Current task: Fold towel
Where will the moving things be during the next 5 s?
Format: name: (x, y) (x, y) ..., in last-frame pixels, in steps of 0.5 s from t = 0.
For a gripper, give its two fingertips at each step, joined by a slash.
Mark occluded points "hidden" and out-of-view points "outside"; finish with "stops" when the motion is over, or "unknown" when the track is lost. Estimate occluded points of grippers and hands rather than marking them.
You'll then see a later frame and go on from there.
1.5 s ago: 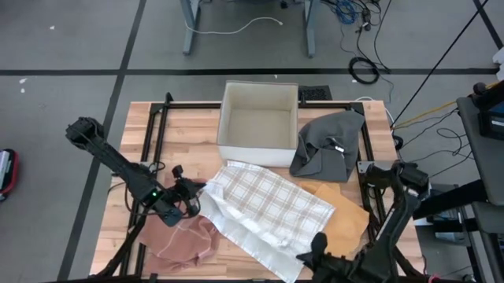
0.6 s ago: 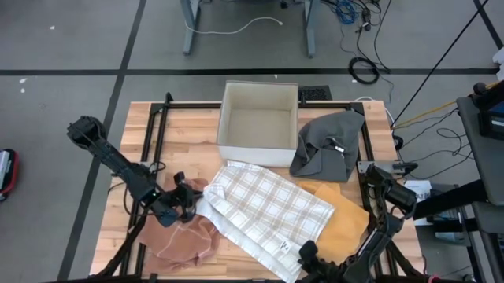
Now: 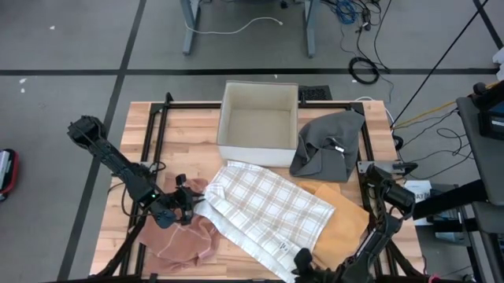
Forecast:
robot's right gripper: (294, 278)/(292, 272) (292, 274)/(290, 270) (291, 272)/(291, 272) (291, 272)/(288, 266) (290, 270)/(290, 269) outside outside outside/(283, 278) outside/(284, 281) (285, 281)/(285, 281) outside

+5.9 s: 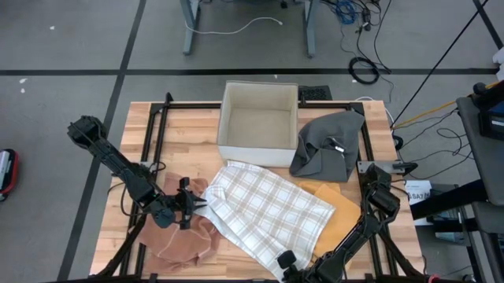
robot's right gripper: outside/(282, 281) outside/(284, 281) outside outside/(296, 281) (300, 278)/(297, 271) (302, 266)/(301, 265) (302, 268)/(299, 261) (300, 280)/(296, 270) (301, 281)/(297, 271) (302, 274)/(298, 265) (299, 266)/(299, 266)

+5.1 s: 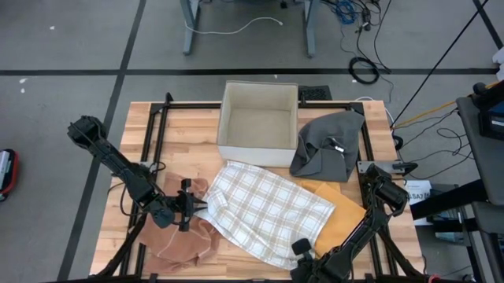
robot's left gripper: (208, 204)/(207, 208) (207, 206)/(207, 210) (210, 196)/(208, 205) (213, 202)/(212, 207) (211, 204)/(210, 206) (208, 205)/(208, 205) (204, 207)/(204, 207) (205, 206)/(204, 208) (199, 208)/(196, 214) stops

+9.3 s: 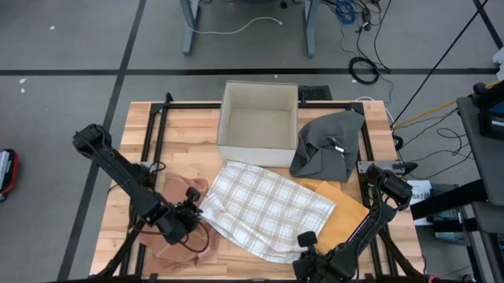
white plaid towel: (266, 213) (266, 213) (266, 213) (267, 213) (267, 212) (267, 212) (268, 211) (261, 207) (243, 197) (253, 214) (259, 194)
robot's left gripper: (203, 212)/(202, 213) (200, 210)/(198, 216) (200, 216)/(197, 222) (205, 213)/(203, 218) (208, 200)/(206, 205) (211, 203)/(210, 208) (212, 204)/(211, 204) (211, 189)/(211, 189) (192, 156)/(192, 156) (189, 177)/(189, 177) (194, 160)/(194, 160)
robot's right gripper: (300, 259)/(300, 259) (300, 259)/(300, 259) (300, 259)/(300, 259) (300, 259)/(300, 259) (300, 259)/(300, 259) (299, 259)/(299, 258) (299, 259)/(299, 258) (299, 256)/(299, 256) (318, 240)/(318, 240) (335, 219)/(335, 219) (335, 210)/(335, 210)

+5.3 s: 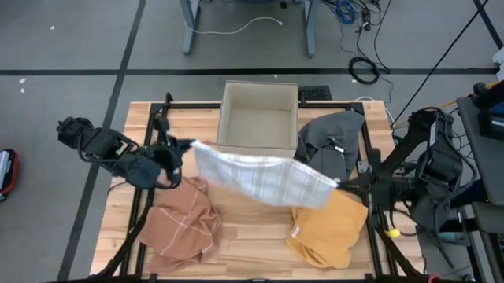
white plaid towel: (263, 176) (267, 189) (264, 207) (262, 214) (261, 215) (259, 213) stops
robot's left gripper: (197, 137)/(197, 138) (196, 175)/(196, 175) (199, 219)/(199, 220) (205, 227)/(201, 236) (258, 231)/(254, 242) (292, 235)/(290, 245) (292, 237)/(290, 247) (293, 230)/(292, 241) (291, 228)/(291, 238) (290, 232)/(290, 232) (277, 236)/(277, 237)
robot's right gripper: (336, 183)/(336, 183) (332, 204)/(332, 204) (319, 256)/(319, 256) (311, 263)/(311, 263) (300, 258)/(300, 258) (293, 243)/(293, 243) (294, 237)/(294, 237) (292, 233)/(292, 233) (288, 231)/(288, 231) (289, 232)/(289, 232) (310, 223)/(310, 212)

